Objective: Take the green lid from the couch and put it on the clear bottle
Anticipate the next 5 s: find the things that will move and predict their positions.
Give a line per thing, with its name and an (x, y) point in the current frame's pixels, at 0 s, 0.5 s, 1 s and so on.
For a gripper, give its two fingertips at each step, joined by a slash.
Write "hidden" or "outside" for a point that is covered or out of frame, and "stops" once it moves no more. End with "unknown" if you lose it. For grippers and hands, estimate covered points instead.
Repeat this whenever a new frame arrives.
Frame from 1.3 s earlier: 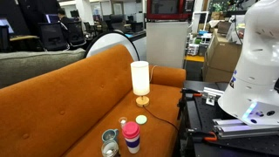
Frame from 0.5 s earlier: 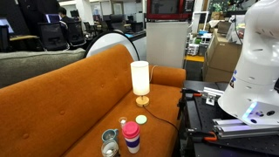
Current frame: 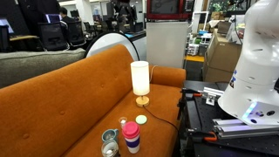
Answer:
gripper: (131, 31)/(118, 32) (134, 45)/(119, 48) (134, 46)/(119, 49) (135, 69)/(122, 74) (139, 78)/(126, 83) (139, 79)/(126, 84) (145, 94)/(132, 98) (145, 97)/(133, 101) (144, 99)/(132, 102) (144, 113)/(132, 114) (143, 115)/(131, 116)

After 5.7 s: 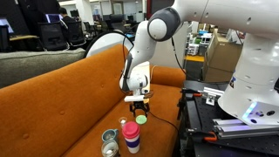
gripper: (146, 117)/(136, 117) (146, 119)/(136, 119) (147, 120)/(136, 120) (147, 121)/(136, 120) (146, 120)/(136, 119) (148, 120)/(138, 119) (148, 123)/(137, 122) (148, 123)/(138, 122) (149, 122)/(139, 121) (150, 121)/(140, 120) (151, 120)/(140, 120)

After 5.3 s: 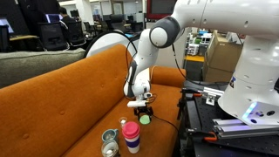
gripper: (151, 120)/(140, 120) (151, 118)/(140, 118) (154, 121)/(144, 120) (151, 123)/(141, 121) (151, 123)/(141, 120) (151, 123)/(141, 121) (152, 123)/(141, 120) (155, 123)/(145, 120) (152, 124)/(142, 120) stops

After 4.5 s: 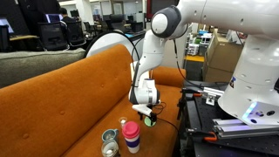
round green lid: (150, 121) (150, 120) (147, 119) (144, 119) (144, 119) (144, 119) (144, 119) (144, 119) (143, 119) (143, 118) (143, 116)
gripper: (152, 124)/(142, 120) (152, 123)/(142, 119) (145, 122)/(135, 117) (139, 121)/(129, 116) (147, 117)/(137, 112) (150, 119)/(140, 115) (148, 122)/(138, 117) (149, 123)/(139, 118) (149, 123)/(139, 118) (149, 123)/(139, 119) (148, 119)/(139, 115)

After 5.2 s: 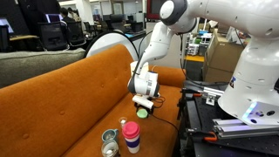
round green lid: (142, 113) (136, 109) (122, 104) (107, 123) (109, 135) (107, 134) (105, 133) hidden hidden (103, 147) (106, 146)
gripper: (147, 117)/(138, 112) (141, 113)/(130, 108) (127, 108)/(115, 104) (114, 123)/(99, 122) (115, 132)/(100, 134) (116, 132)/(100, 134) (113, 129)/(97, 132) (111, 133)/(94, 140) (110, 136)/(94, 144) (110, 141)/(95, 151) (114, 140)/(99, 150)

